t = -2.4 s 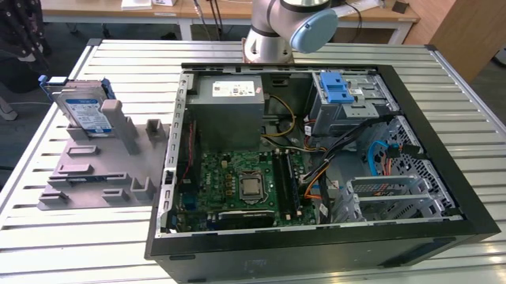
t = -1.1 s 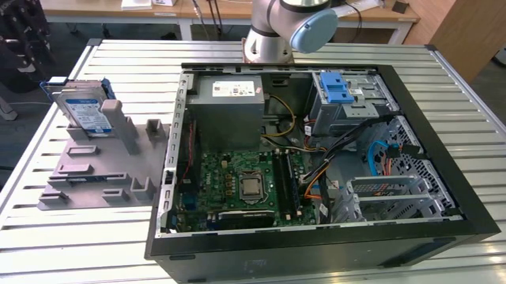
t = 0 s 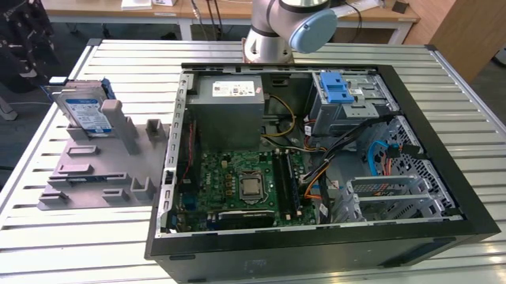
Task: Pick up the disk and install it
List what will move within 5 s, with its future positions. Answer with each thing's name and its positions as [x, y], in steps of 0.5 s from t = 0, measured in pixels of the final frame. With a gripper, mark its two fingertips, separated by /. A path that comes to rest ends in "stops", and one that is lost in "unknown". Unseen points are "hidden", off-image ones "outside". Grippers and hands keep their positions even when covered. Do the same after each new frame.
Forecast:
gripper: [55, 70]/[45, 87] [57, 71]/[46, 90] [58, 72]/[47, 91] [59, 73]/[48, 92] [59, 74]/[49, 93] [60, 75]/[50, 94] [62, 77]/[51, 95] [64, 79]/[54, 98] [65, 80]/[55, 98] [66, 81]/[56, 100] [67, 85]/[58, 103]

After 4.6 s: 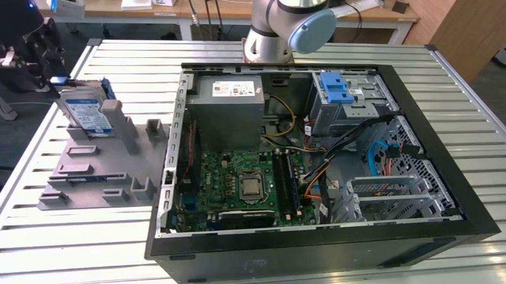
gripper: [66, 82]/[56, 100] [67, 85]/[58, 104] [69, 89]/[60, 107] [71, 90]/[62, 108] [71, 92]/[63, 107] [71, 92]/[63, 107] [70, 95]/[65, 105] [70, 95]/[65, 105] [70, 95]/[65, 104] [68, 92]/[63, 102] [67, 90]/[62, 100]

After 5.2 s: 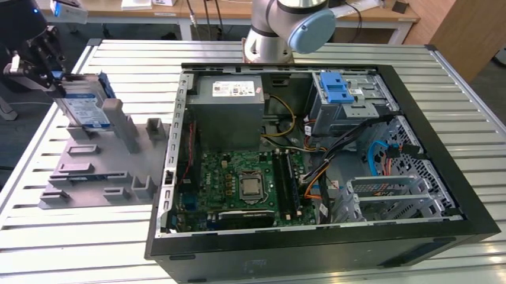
hard disk in blue caddy: [83, 100] [82, 98] [80, 95] [79, 93] [77, 90] [76, 88] [75, 86] [74, 85] stops
gripper: [66, 89]/[61, 99] [64, 87]/[59, 97] [62, 84]/[57, 94] [61, 81]/[55, 91] [59, 78]/[53, 88] [57, 76]/[51, 85] [56, 73]/[50, 83] [55, 72]/[49, 82] stops

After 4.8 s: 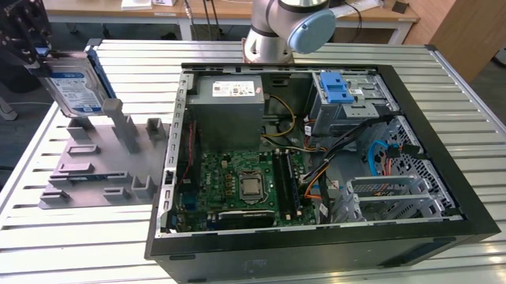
hard disk in blue caddy: [72, 82] [71, 81] [70, 79] [69, 78] [68, 76] [67, 73] [65, 70] [63, 67] [61, 63] [60, 60] [58, 58]
gripper: [53, 69]/[47, 79] [52, 67]/[46, 77] [51, 66]/[45, 76] [50, 64]/[44, 74] [49, 62]/[43, 72] [46, 59]/[40, 69] [44, 55]/[37, 65] [41, 51]/[34, 61] [39, 47]/[32, 57] [37, 44]/[30, 54] [35, 41]/[28, 51]

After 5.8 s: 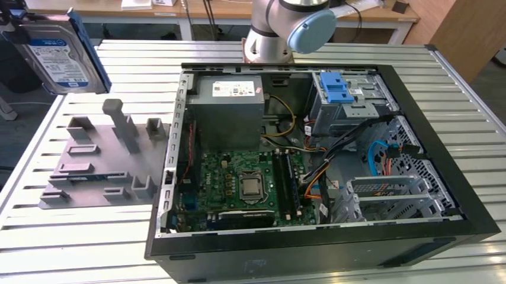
hard disk in blue caddy: [55, 53] [54, 50] [52, 47] [50, 43] [48, 39] [46, 34] [44, 30] [42, 26] [39, 26] [36, 29] [34, 29]
gripper: [32, 36]/[25, 46] [30, 32]/[23, 42] [28, 28]/[21, 38] [27, 24]/[19, 35] [24, 19]/[16, 29] [20, 13]/[12, 23] [15, 5]/[7, 15] [13, 2]/[5, 12] [12, 3]/[4, 13] [9, 6]/outside [4, 5]/outside

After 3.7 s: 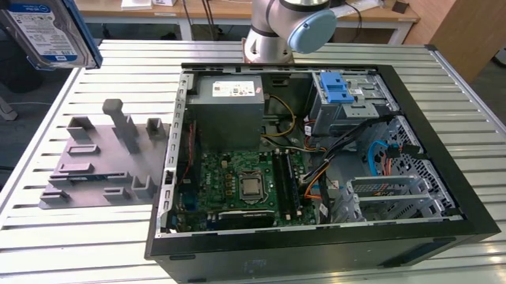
hard disk in blue caddy: [41, 24] [38, 27] [35, 30] [33, 28] [31, 26] [28, 24] [27, 26] [26, 28] [26, 30] stops
gripper: [13, 2]/[5, 12] [11, 4]/[3, 14] [7, 7]/outside [2, 1]/outside outside outside outside outside outside outside outside

